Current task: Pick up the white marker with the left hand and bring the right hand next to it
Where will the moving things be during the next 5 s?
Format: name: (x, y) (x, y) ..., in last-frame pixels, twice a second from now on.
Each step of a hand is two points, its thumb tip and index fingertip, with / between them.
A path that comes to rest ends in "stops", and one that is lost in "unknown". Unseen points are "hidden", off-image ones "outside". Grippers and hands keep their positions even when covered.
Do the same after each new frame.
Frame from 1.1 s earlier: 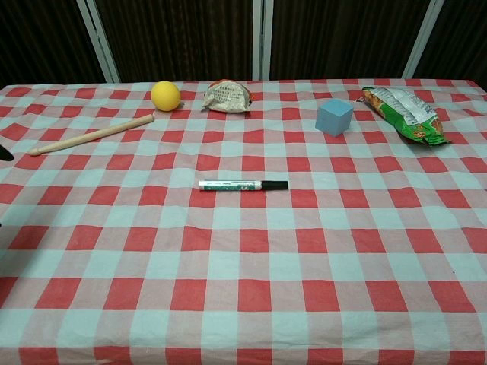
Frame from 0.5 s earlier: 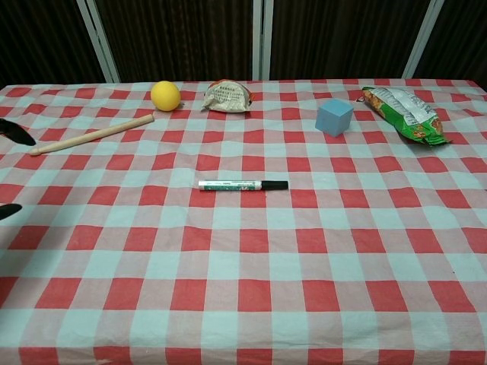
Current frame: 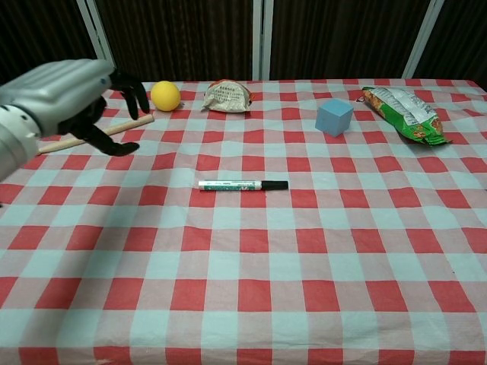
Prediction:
white marker: (235, 186) (235, 186) (235, 186) (235, 186) (234, 187) (233, 187) (235, 186) (246, 178) (270, 169) (283, 157) (284, 156)
black marker cap: (275, 186) (275, 186) (275, 186) (275, 186) (275, 186) (273, 185) (275, 182) (286, 171) (313, 162) (327, 152) (328, 150)
left robot hand: (139, 146)/(147, 112) (218, 180)/(222, 158) (237, 196)/(243, 176) (232, 193)/(237, 173) (223, 194)/(227, 177) (220, 195)/(223, 182) (222, 194)/(224, 181) (235, 188)/(235, 175) (256, 179)/(257, 166) (267, 167)/(269, 153) (268, 166)/(270, 151)
right robot hand: outside outside outside outside outside outside outside outside (431, 171)/(409, 113) (355, 158)/(340, 130) (329, 160)/(319, 142)

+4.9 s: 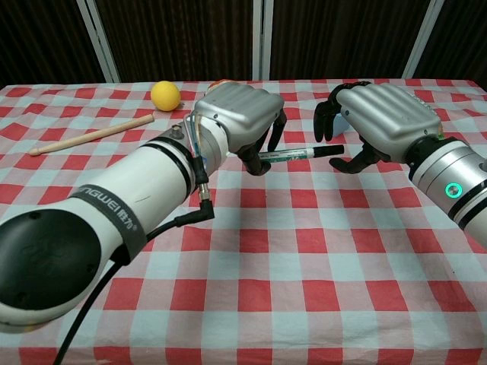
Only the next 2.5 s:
white marker: (285, 156) (282, 154) (262, 149) (208, 166) (208, 186) (208, 186)
black marker cap: (329, 151) (327, 149) (338, 143) (352, 170) (341, 181) (338, 170)
left robot hand: (269, 166)/(270, 151) (267, 165)/(269, 151) (247, 160)/(249, 145) (194, 176)/(196, 162) (183, 178)/(190, 155) (107, 143)/(118, 102)
right robot hand: (330, 161)/(319, 141) (322, 157)/(317, 145) (333, 151)/(342, 145) (346, 176)/(356, 171) (348, 190)/(333, 157) (462, 190)/(441, 127)

